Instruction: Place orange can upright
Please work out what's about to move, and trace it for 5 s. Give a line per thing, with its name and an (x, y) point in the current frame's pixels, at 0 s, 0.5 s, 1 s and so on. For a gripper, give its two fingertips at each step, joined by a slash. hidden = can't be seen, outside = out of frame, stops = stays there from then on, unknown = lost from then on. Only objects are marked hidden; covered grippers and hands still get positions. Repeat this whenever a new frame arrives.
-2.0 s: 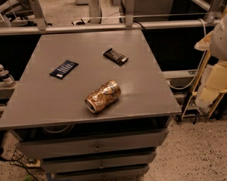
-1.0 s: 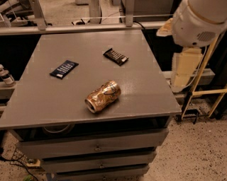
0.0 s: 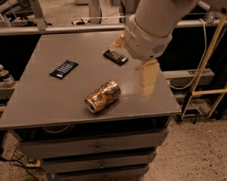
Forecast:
orange can: (103, 97) (103, 97) (103, 97) (103, 97) (103, 97) (104, 97) (104, 97) (104, 94) (104, 84) (100, 79) (99, 77)
robot gripper: (145, 99)/(111, 48) (135, 102)/(99, 56) (120, 107)/(84, 69) (112, 111)/(78, 76) (107, 118)/(77, 86) (103, 118)/(81, 93) (98, 117)/(84, 100) (98, 113)/(83, 96) (98, 102)/(83, 85) (93, 94)/(79, 77) (92, 91)/(79, 73)

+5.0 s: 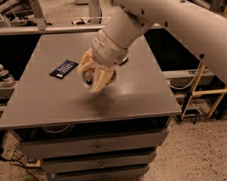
orange can: (99, 77) (105, 74) (111, 71) (110, 72) (111, 72) (113, 71) (114, 72) (115, 74) (116, 76) (116, 79) (116, 80)
robot gripper: (92, 91)/(79, 73) (95, 86)/(86, 66) (99, 79)/(94, 59) (98, 77)/(95, 59) (100, 75)/(98, 57) (103, 73)/(102, 56) (105, 71)/(105, 56) (107, 72)/(107, 57) (108, 73)/(108, 58) (109, 75)/(110, 60) (108, 75)/(109, 61)

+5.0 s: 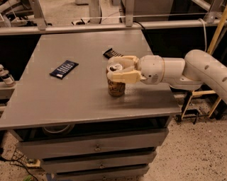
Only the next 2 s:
robot gripper: (108, 75)/(109, 61) (109, 79)/(109, 59) (114, 92)/(114, 53) (120, 90)/(120, 53) (126, 89)/(126, 53)

